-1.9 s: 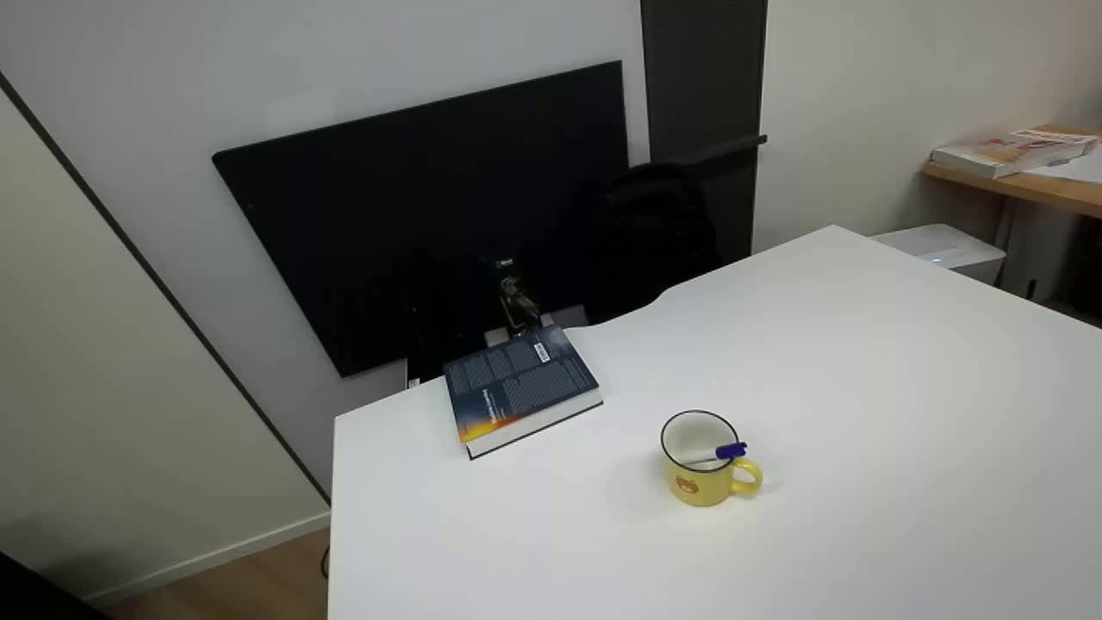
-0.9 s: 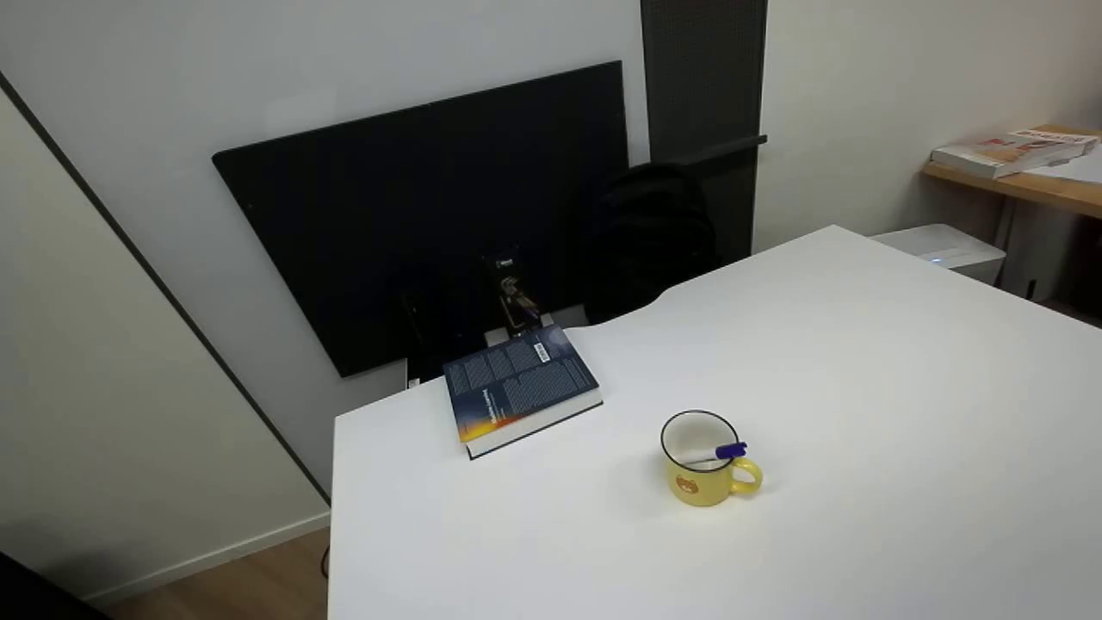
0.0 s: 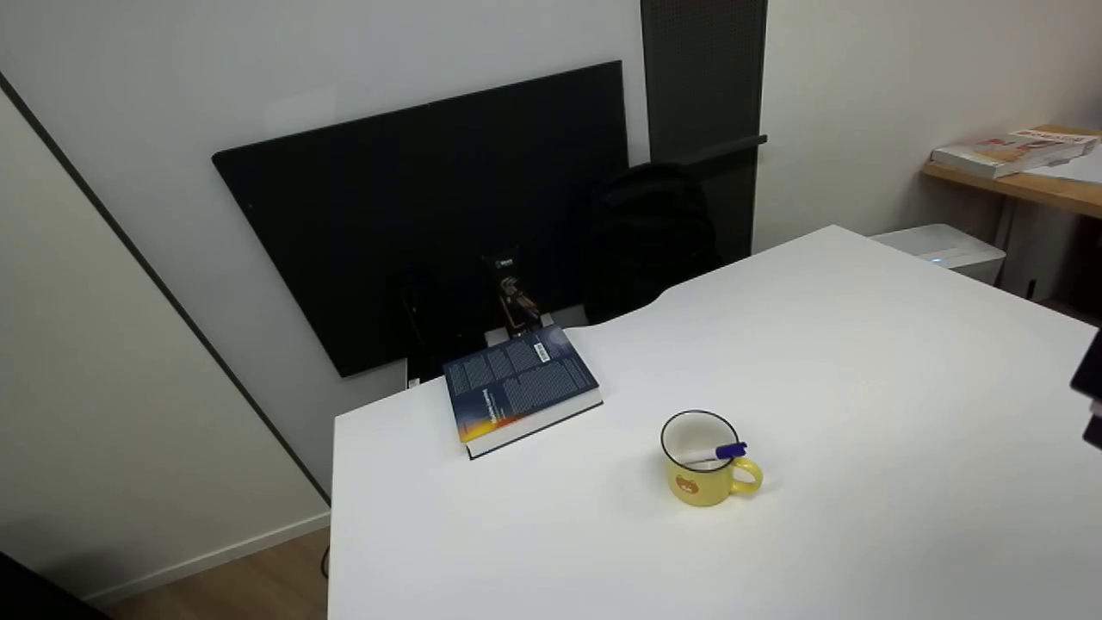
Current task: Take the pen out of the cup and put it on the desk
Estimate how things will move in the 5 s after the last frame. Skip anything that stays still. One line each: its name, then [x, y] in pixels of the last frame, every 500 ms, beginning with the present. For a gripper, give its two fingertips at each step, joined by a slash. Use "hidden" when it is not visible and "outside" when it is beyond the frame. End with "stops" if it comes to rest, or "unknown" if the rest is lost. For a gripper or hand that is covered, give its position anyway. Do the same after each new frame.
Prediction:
gripper: outside [1084, 449]/[1000, 485] [956, 424]/[884, 450] [859, 388]/[786, 395] [800, 385]/[726, 376] [799, 389]/[725, 380] [800, 401]/[726, 391] [804, 422]/[730, 409] [795, 437]/[721, 425] [780, 437]/[707, 423] [768, 457]/[696, 436]

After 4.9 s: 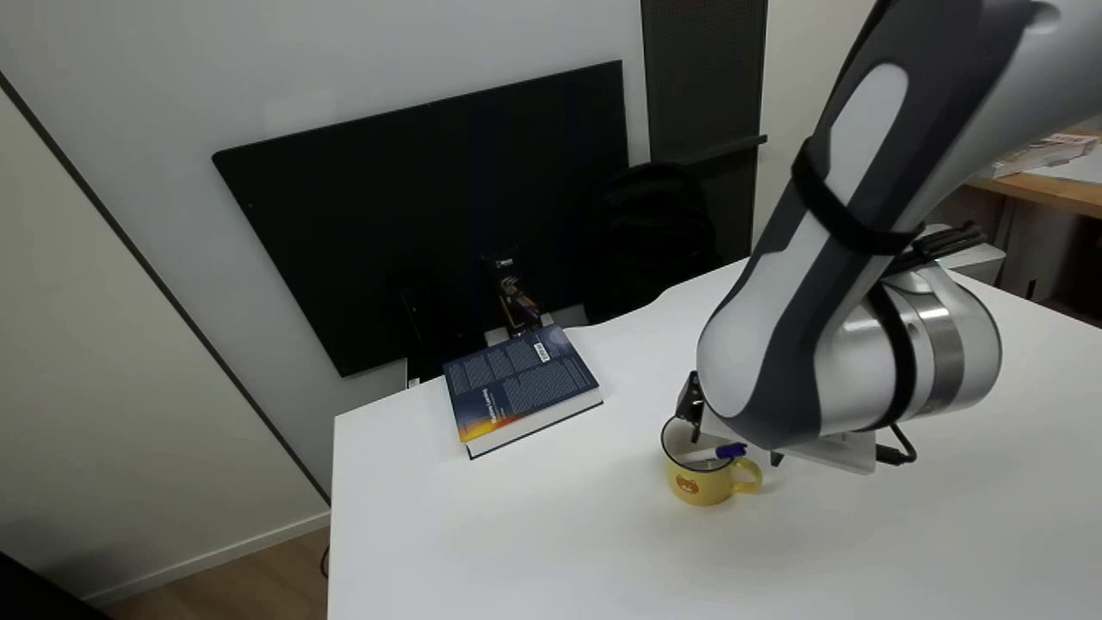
white pen with blue cap: [709, 455] [709, 455] [707, 453] [702, 447] [694, 438] [699, 445] [701, 448] [701, 448] [699, 448] [691, 429] [678, 361]
yellow mug: [704, 458] [704, 458] [702, 457] [696, 454] [686, 448] [698, 450] [703, 451] [703, 451] [703, 451] [697, 438] [687, 419]
gripper: [770, 455]/[697, 435] [760, 457]/[699, 439] [739, 457]/[714, 450] [729, 446]/[709, 441] [712, 430]/[697, 426] [725, 432]/[693, 423] [747, 432]/[679, 415] [740, 451]/[674, 435] [715, 458]/[686, 451] [708, 447]/[692, 444] [684, 370]/[668, 367]

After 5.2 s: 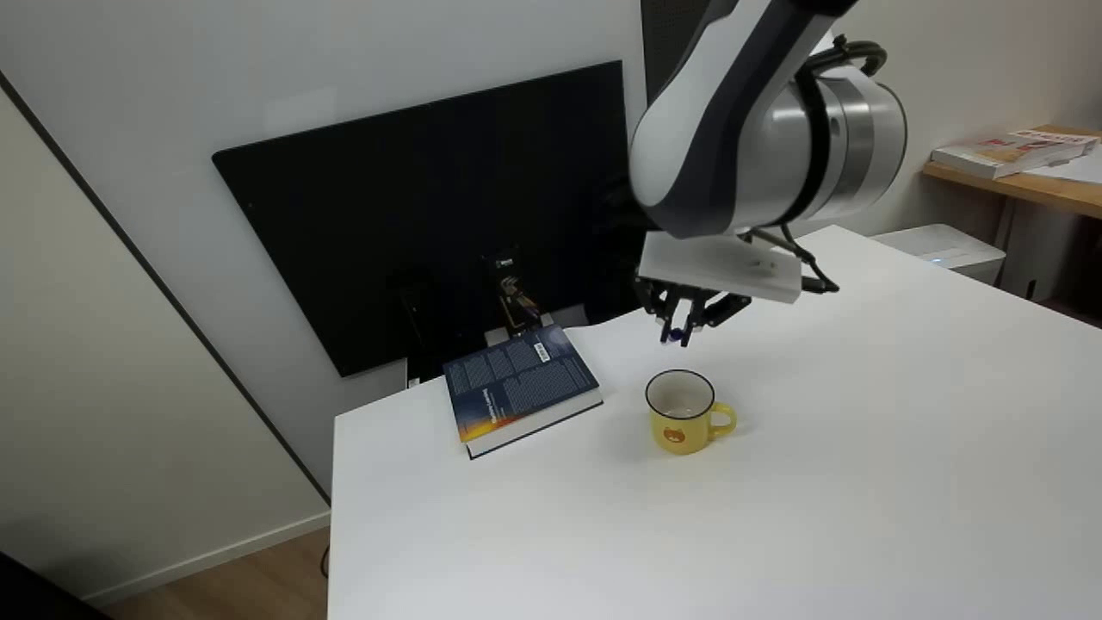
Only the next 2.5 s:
white pen with blue cap: [673, 327] [792, 337] [914, 353] [996, 441] [1026, 470] [1026, 470]
gripper: [681, 341]/[665, 337] [777, 325]/[760, 323] [928, 371]/[909, 372] [1020, 466]/[995, 467] [1000, 468]/[928, 470] [919, 402]/[846, 421]

